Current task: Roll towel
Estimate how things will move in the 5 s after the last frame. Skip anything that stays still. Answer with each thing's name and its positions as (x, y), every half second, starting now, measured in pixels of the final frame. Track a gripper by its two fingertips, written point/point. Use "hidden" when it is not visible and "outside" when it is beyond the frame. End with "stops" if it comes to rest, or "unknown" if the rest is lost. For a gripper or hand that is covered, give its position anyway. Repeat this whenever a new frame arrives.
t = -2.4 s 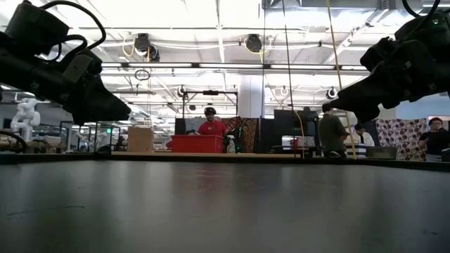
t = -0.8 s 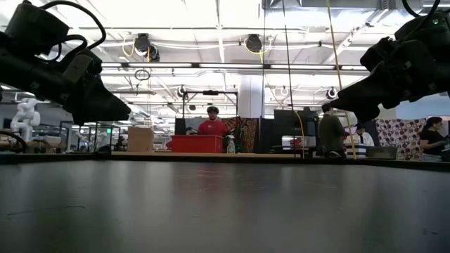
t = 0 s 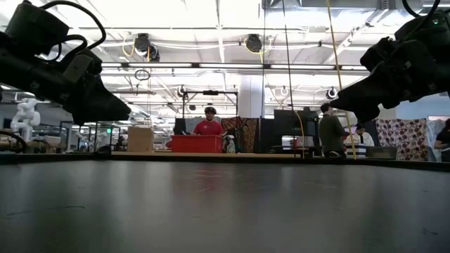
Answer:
right gripper: (330, 104)/(337, 94) (330, 104)/(337, 94) (329, 104)/(337, 94) (326, 85)/(332, 72) (324, 73)/(331, 57) (325, 72)/(331, 55) outside outside (130, 8)/(144, 0) outside outside

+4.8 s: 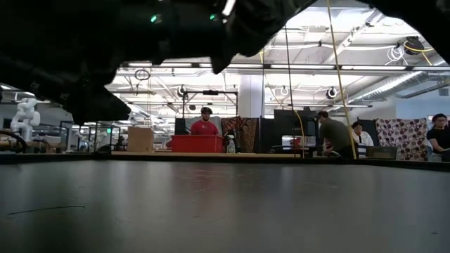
green towel: hidden hidden hidden hidden hidden hidden hidden hidden (11, 109) (101, 106) (105, 132)
left gripper: (129, 117)/(131, 110) (129, 117)/(131, 110) (131, 106)/(134, 101) (138, 79)/(140, 74) (146, 28)/(148, 25) outside outside outside (10, 79)/(15, 77) (73, 17)/(78, 16) (30, 94)/(31, 92)
right gripper: outside outside outside outside outside outside (155, 108)/(148, 103) (154, 104)/(147, 98) (154, 103)/(146, 97) (184, 118)/(175, 110) (194, 115)/(186, 108)

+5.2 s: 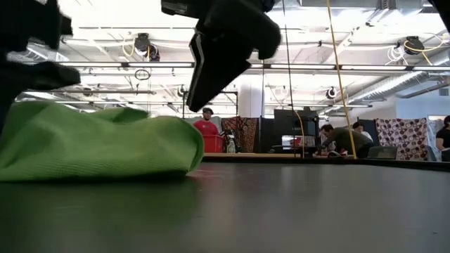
green towel: (95, 145) (93, 144) (92, 143) (96, 140) (116, 132) (137, 123) (150, 119) (151, 123) (148, 130) (142, 132) (143, 133)
left gripper: (0, 141)/(0, 138) (0, 138)/(0, 135) (0, 130)/(0, 127) (14, 109)/(16, 106) (84, 86)/(90, 82) (155, 64)/(164, 58) (200, 59)/(210, 49) (196, 82)/(207, 65) (182, 101)/(197, 78) (178, 107)/(191, 86) (178, 108)/(191, 87)
right gripper: (195, 111)/(188, 105) (171, 114)/(167, 107) (187, 146)/(188, 136) (193, 135)/(191, 129) (206, 106)/(205, 98) (219, 77)/(218, 68) (228, 62)/(228, 51) (235, 72)/(231, 62) (240, 95)/(236, 85) (237, 126)/(238, 112) (244, 128)/(245, 118)

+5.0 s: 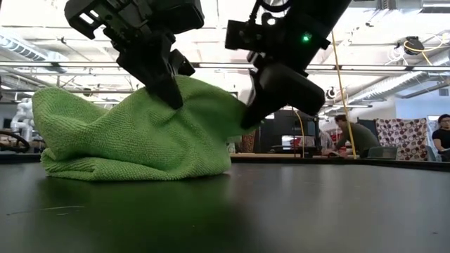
green towel: (143, 133) (232, 119) (340, 100) (380, 102) (399, 133) (398, 155) (399, 154) (370, 141) (272, 89) (262, 143) (236, 156)
left gripper: (178, 108)/(191, 87) (183, 81)/(191, 69) (186, 47)/(190, 44) (233, 102)/(239, 98) (280, 113)/(285, 109) (313, 134)/(319, 128) (312, 160)/(319, 153) (277, 136)/(282, 133) (206, 33)/(211, 29) (129, 81)/(151, 79) (84, 89)/(141, 101)
right gripper: (244, 128)/(245, 118) outside outside outside outside outside outside outside (352, 51)/(356, 38) (366, 58)/(368, 44) (376, 70)/(374, 56)

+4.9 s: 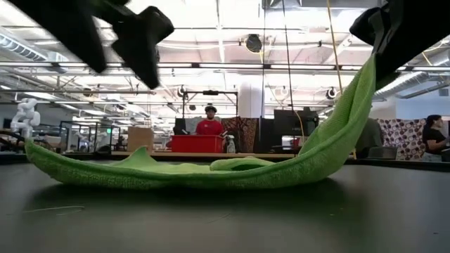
green towel: (236, 156) (237, 156) (242, 156) (235, 121) (190, 52) (198, 46) (229, 63) (242, 73) (252, 93) (256, 127) (257, 134)
left gripper: (101, 71)/(155, 88) (17, 161)/(86, 154) (36, 184)/(76, 167) (74, 164)/(80, 160) outside outside outside outside (144, 24)/(149, 23) (159, 81)/(164, 80) (148, 109)/(153, 107)
right gripper: (375, 70)/(373, 56) (379, 71)/(376, 56) (380, 71)/(377, 56) (378, 70)/(376, 56) outside outside outside outside (369, 40)/(367, 34) (360, 97)/(357, 92) (358, 102)/(355, 96)

